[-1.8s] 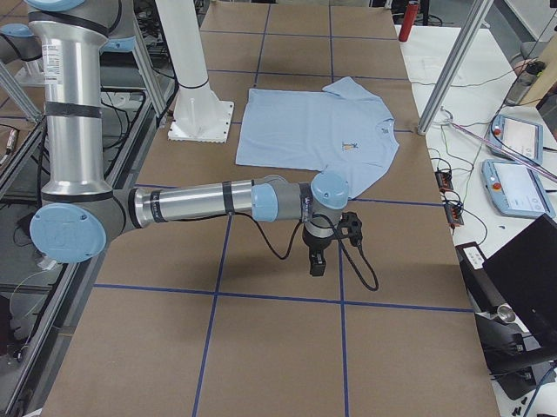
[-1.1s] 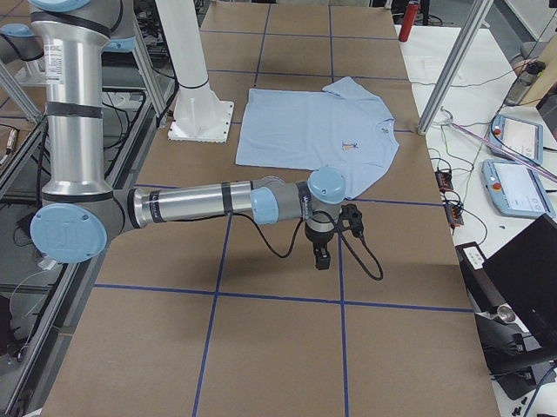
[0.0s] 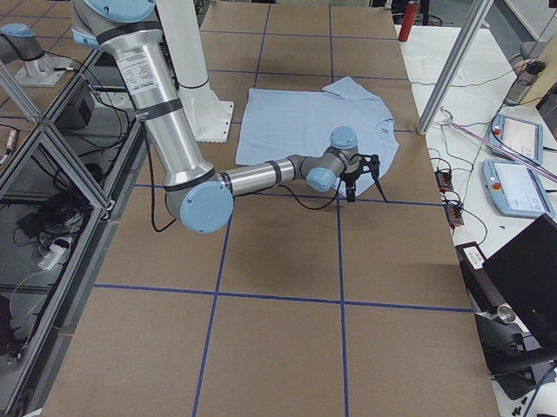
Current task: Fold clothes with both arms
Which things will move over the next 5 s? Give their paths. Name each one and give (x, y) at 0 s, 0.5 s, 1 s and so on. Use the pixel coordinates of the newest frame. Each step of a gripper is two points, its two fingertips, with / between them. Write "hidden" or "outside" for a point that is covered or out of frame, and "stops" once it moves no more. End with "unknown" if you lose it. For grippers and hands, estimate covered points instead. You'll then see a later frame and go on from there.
robot's left gripper: outside outside outside outside outside outside (341, 1)/(338, 6) (349, 38)/(350, 44) (350, 63)/(352, 69) (346, 74)/(348, 79) (346, 76)/(347, 81)
robot's right gripper: (353, 181)/(353, 201) (351, 185)/(351, 201) (352, 192)/(352, 203) (353, 197)/(353, 198) (357, 159)/(357, 159) (355, 141)/(355, 142) (355, 124)/(354, 136) (339, 112)/(338, 131) (333, 111)/(332, 131) stops

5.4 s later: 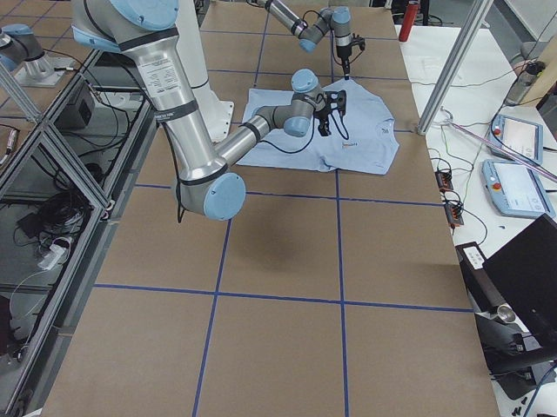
robot's left gripper: (346, 78)/(347, 81) (349, 80)/(349, 80) (349, 93)/(349, 93) (347, 101)/(347, 102) (331, 91)/(335, 94) (324, 82)/(327, 85) stops
robot's right gripper: (330, 114)/(329, 134) (330, 114)/(329, 134) (330, 114)/(329, 134) (330, 114)/(329, 134) (318, 122)/(316, 141) (273, 136)/(265, 152) (252, 145)/(240, 159) (244, 155)/(234, 165) (236, 164)/(234, 166) (236, 162)/(236, 162) (238, 159)/(232, 167)

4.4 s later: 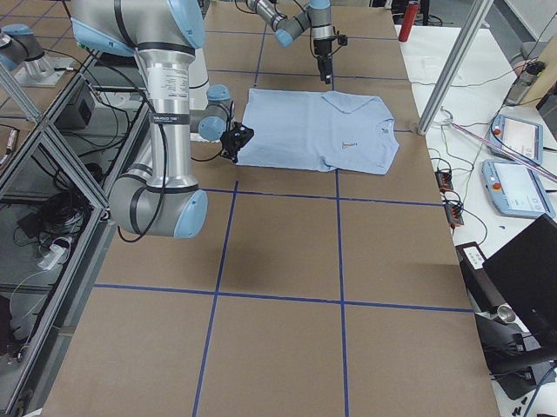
robot's left gripper: (323, 82)/(327, 85) (323, 82)/(327, 85) (323, 82)/(327, 85) (323, 82)/(327, 85) (323, 82)/(327, 85) (312, 79)/(316, 82) (281, 81)/(284, 87) (261, 84)/(265, 92) (254, 87)/(256, 93) (251, 89)/(253, 94) (250, 90)/(251, 95)

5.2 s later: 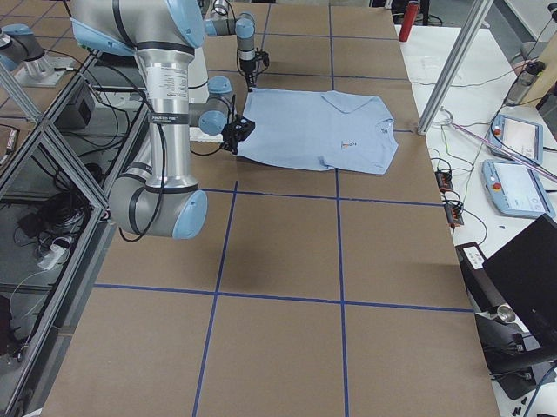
light blue t-shirt: (316, 130) (315, 131) (314, 131) (312, 131) (325, 132) (338, 134) (343, 135) stops
robot's left gripper: (250, 92)/(250, 93) (247, 91)/(247, 91) (243, 78)/(243, 78) (263, 71)/(263, 71) (304, 72)/(304, 72) (339, 84)/(339, 84) (353, 89)/(353, 90) (355, 90)/(355, 90) (356, 89)/(356, 89) (356, 86)/(358, 89) (359, 81)/(360, 83)
robot's right gripper: (236, 154)/(235, 154) (236, 153)/(236, 153) (227, 148)/(226, 148) (248, 138)/(248, 139) (301, 143)/(301, 143) (348, 152)/(348, 152) (368, 167)/(368, 167) (369, 170)/(369, 170) (369, 169)/(369, 169) (368, 167)/(368, 168) (346, 155)/(343, 162)

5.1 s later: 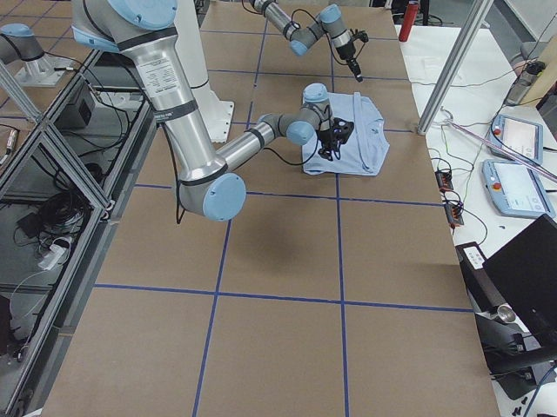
light blue t-shirt: (344, 135) (344, 135) (344, 135) (339, 137) (328, 141) (317, 145) (263, 160) (258, 161) stops
robot's left gripper: (359, 80)/(360, 82) (358, 80)/(360, 82) (358, 80)/(360, 82) (358, 80)/(360, 82) (358, 79)/(360, 81) (358, 79)/(360, 81) (355, 76)/(356, 77) (331, 77)/(334, 77) (292, 93)/(297, 95) (277, 103)/(282, 107) (275, 108)/(279, 112)
robot's right gripper: (338, 153)/(334, 161) (313, 159)/(305, 170) (311, 164)/(302, 174) (313, 165)/(305, 175) (308, 167)/(307, 167) (264, 158)/(263, 158) (198, 151)/(197, 152) (214, 140)/(205, 153) (257, 134)/(245, 150) (266, 145)/(254, 161) (267, 147)/(255, 163)

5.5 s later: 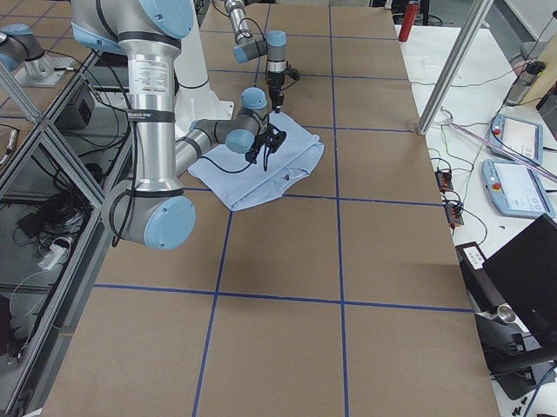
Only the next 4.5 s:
light blue t-shirt: (258, 161) (261, 159) (275, 152) (305, 140) (320, 136) stops
robot's left gripper: (274, 110)/(278, 114) (276, 112)/(277, 112) (298, 104)/(298, 104) (350, 100)/(350, 100) (369, 97)/(370, 98) (351, 84)/(354, 86) stops
robot's right gripper: (267, 147)/(255, 163) (267, 148)/(255, 163) (269, 146)/(257, 161) (272, 141)/(260, 157) (279, 134)/(269, 150) (279, 132)/(272, 147) (271, 138)/(271, 150) (267, 142)/(269, 153) stops

